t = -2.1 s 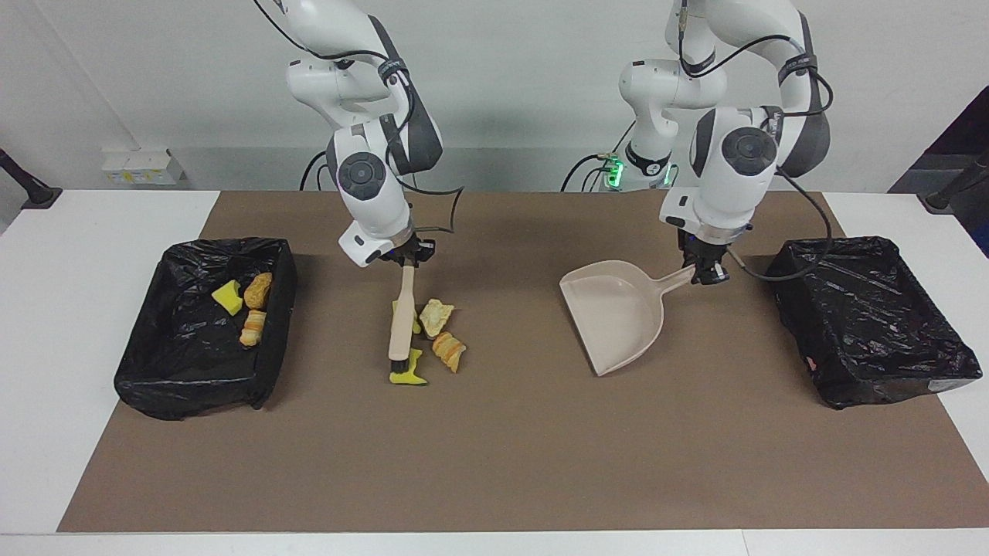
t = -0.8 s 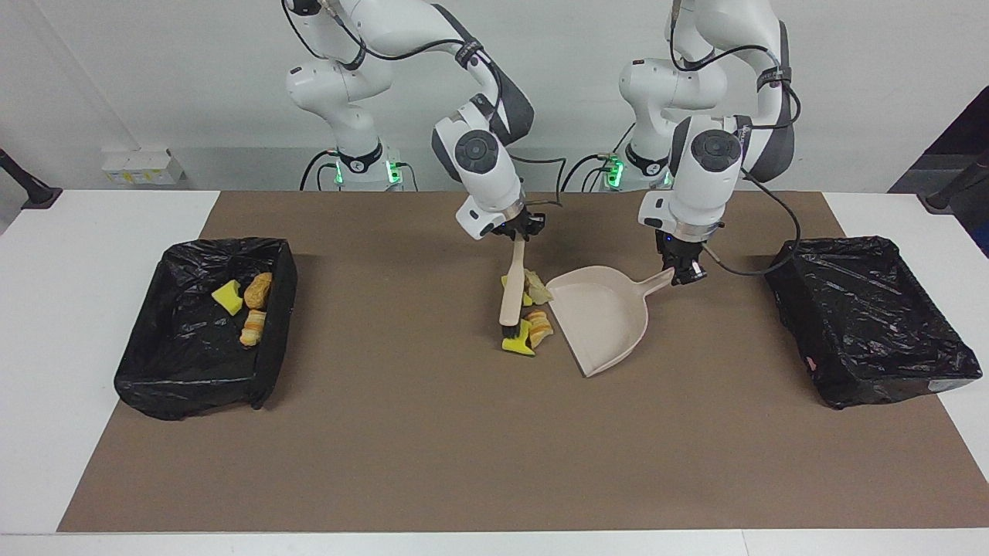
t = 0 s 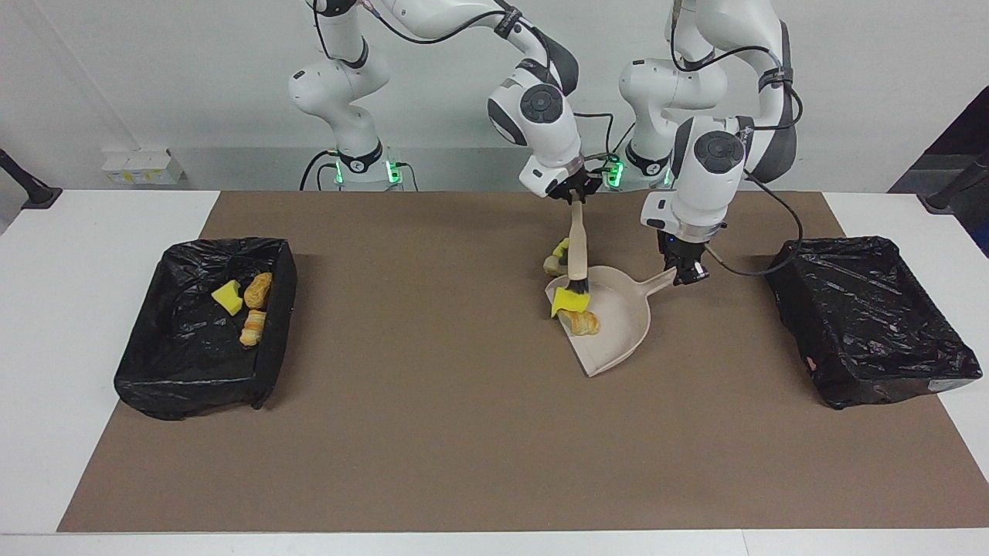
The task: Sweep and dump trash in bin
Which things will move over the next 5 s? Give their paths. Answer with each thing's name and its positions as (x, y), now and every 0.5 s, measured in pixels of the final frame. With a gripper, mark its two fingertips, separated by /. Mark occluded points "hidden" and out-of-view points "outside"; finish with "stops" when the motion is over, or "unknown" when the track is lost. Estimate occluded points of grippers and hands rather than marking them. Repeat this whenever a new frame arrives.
beige hand brush: (578, 242) (588, 244) (545, 228) (505, 226) (502, 232) (507, 232) (510, 235) (514, 239) (543, 246) (576, 244) (599, 239)
beige dustpan: (606, 315) (615, 318) (616, 318) (628, 311) (646, 301) (644, 285) (643, 278) (640, 278) (626, 275) stops
yellow-green sponge: (570, 301) (582, 297) (584, 295) (598, 287) (618, 276) (620, 260) (620, 254) (617, 255) (600, 252) (614, 253) (627, 260)
yellow-green sponge: (564, 250) (573, 256) (575, 256) (573, 252) (564, 250) (564, 250) (564, 250) (564, 250) (565, 254) (580, 253) (591, 253)
striped croissant: (581, 321) (590, 326) (592, 326) (603, 316) (620, 306) (618, 288) (617, 281) (614, 282) (597, 280) (616, 285) (632, 291)
pale bread piece: (555, 264) (559, 266) (561, 266) (561, 264) (561, 264) (561, 264) (561, 264) (561, 264) (566, 270) (593, 274) (606, 281)
robot's left gripper: (669, 273)/(677, 284) (676, 274)/(685, 284) (679, 274)/(688, 285) (694, 275)/(701, 287) (718, 275)/(724, 287) (718, 265)/(723, 277) (717, 260)/(721, 272) (715, 260)/(719, 272) (692, 253)/(697, 265) stops
robot's right gripper: (572, 203)/(583, 201) (584, 200)/(595, 199) (540, 184)/(551, 184) (500, 184)/(510, 184) (501, 194)/(511, 194) (505, 194)/(515, 194) (509, 198)/(519, 198) (514, 201)/(524, 201) (547, 208)/(557, 209) (584, 212)/(595, 213) (610, 202)/(621, 202)

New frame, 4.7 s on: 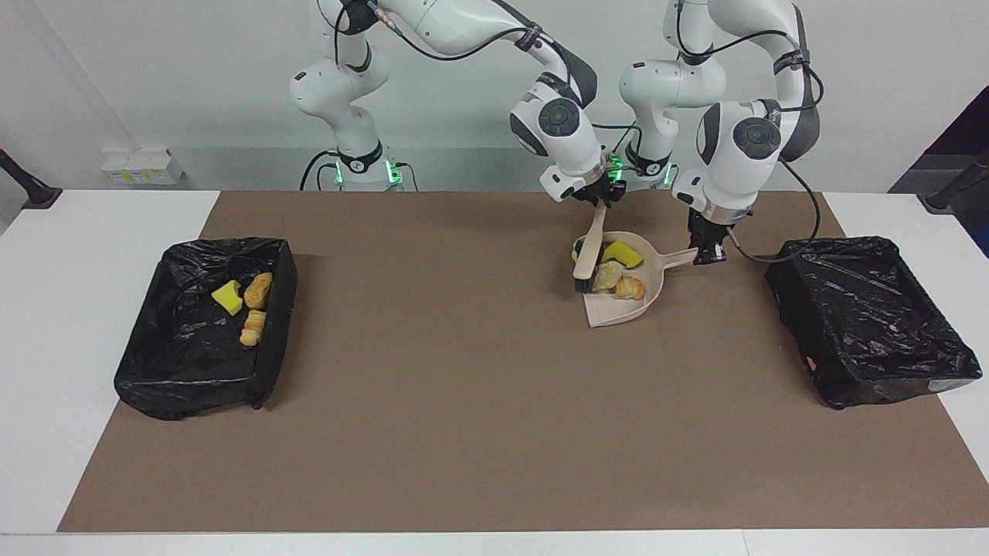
beige hand brush: (590, 242) (607, 237) (603, 239) (586, 244) (542, 241) (481, 242) (474, 232) (502, 219) stops
beige dustpan: (624, 275) (626, 281) (627, 285) (631, 290) (632, 292) (665, 305) (731, 314) (823, 303) (884, 279) (922, 256) (920, 256)
yellow-green sponge: (623, 253) (630, 265) (629, 269) (627, 271) (628, 274) (659, 284) (716, 292) (796, 284) (854, 264) (894, 247) (888, 249)
yellow-green sponge: (587, 252) (595, 255) (589, 259) (587, 266) (589, 271) (618, 286) (680, 307) (774, 311) (835, 296) (871, 280) (852, 277)
striped croissant: (627, 287) (635, 293) (638, 298) (642, 301) (645, 303) (680, 314) (743, 316) (828, 299) (889, 274) (931, 253) (926, 265)
pale bread piece: (606, 276) (606, 284) (607, 288) (610, 293) (611, 295) (648, 310) (719, 326) (818, 321) (882, 301) (920, 282) (899, 284)
robot's left gripper: (693, 252)/(698, 264) (694, 253)/(700, 264) (695, 254)/(701, 265) (695, 254)/(702, 265) (694, 255)/(702, 266) (718, 257)/(728, 267) (752, 251)/(767, 258) (816, 222)/(832, 226) (878, 191)/(895, 193) (916, 173)/(935, 173) (952, 167)/(973, 170)
robot's right gripper: (599, 205)/(610, 206) (614, 198)/(624, 197) (609, 201)/(620, 201) (596, 209)/(607, 209) (555, 194)/(567, 194) (472, 202)/(483, 202) (467, 194)/(477, 194) (498, 185)/(508, 185) (502, 188)/(512, 188) (497, 192)/(512, 192) (488, 204)/(523, 207)

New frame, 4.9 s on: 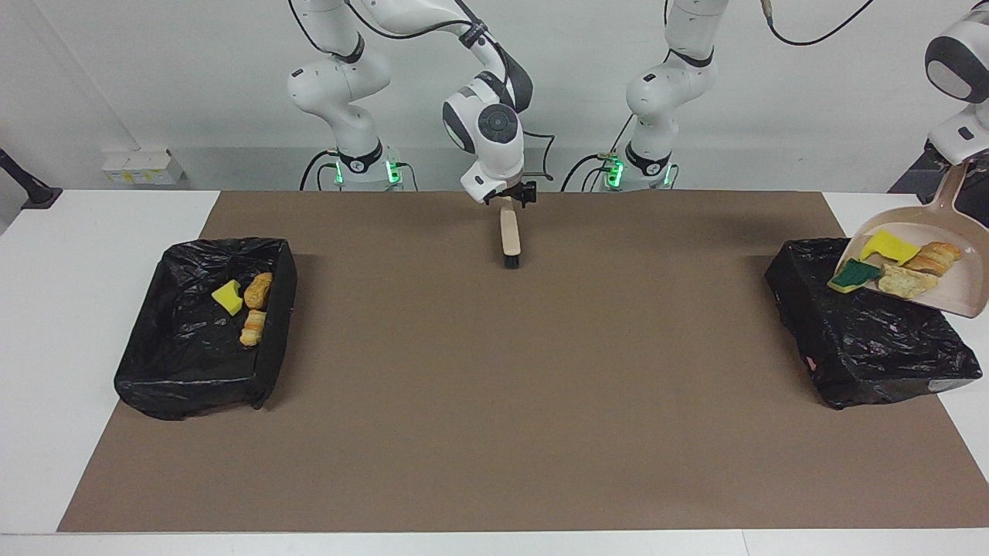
beige dustpan: (918, 256) (942, 250) (951, 247) (954, 248) (905, 277) (803, 302) (679, 327) (584, 352) (530, 362) (518, 358) (518, 361)
yellow-green sponge: (889, 247) (880, 264) (881, 292) (881, 292) hidden hidden (881, 292) stops
yellow-green sponge: (855, 275) (826, 293) (821, 292) (821, 292) (821, 292) hidden (821, 292) stops
striped croissant: (933, 258) (862, 327) (859, 329) (859, 329) (859, 329) hidden (859, 329) stops
pale bread piece: (902, 281) (868, 311) (867, 312) (867, 312) hidden hidden (867, 312) stops
robot's left gripper: (947, 167)/(968, 170) outside outside outside (935, 180)/(959, 184) (798, 209)/(817, 212) (657, 239)/(674, 240) (558, 281)/(573, 281) (522, 287)/(537, 288) (507, 291)/(522, 291) (525, 292)/(567, 287)
robot's right gripper: (490, 203)/(522, 206) (440, 176)/(481, 180) (370, 162)/(413, 170) (321, 168)/(367, 179) (307, 171)/(355, 182) (296, 172)/(344, 183) (258, 181)/(311, 191) (233, 172)/(286, 182) stops

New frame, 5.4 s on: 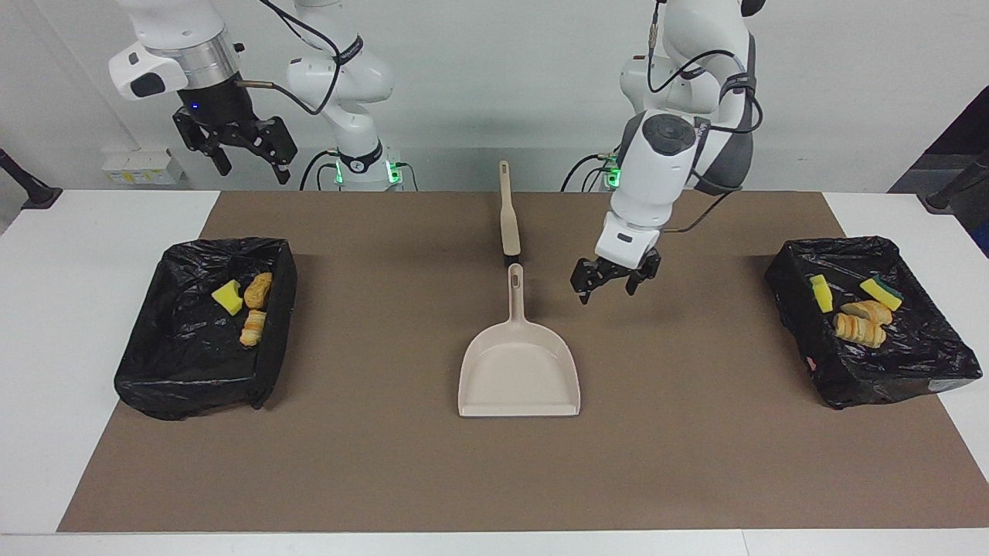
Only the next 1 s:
robot's left gripper: (585, 301)/(627, 293) (669, 262)/(716, 258) (734, 219)/(784, 219)

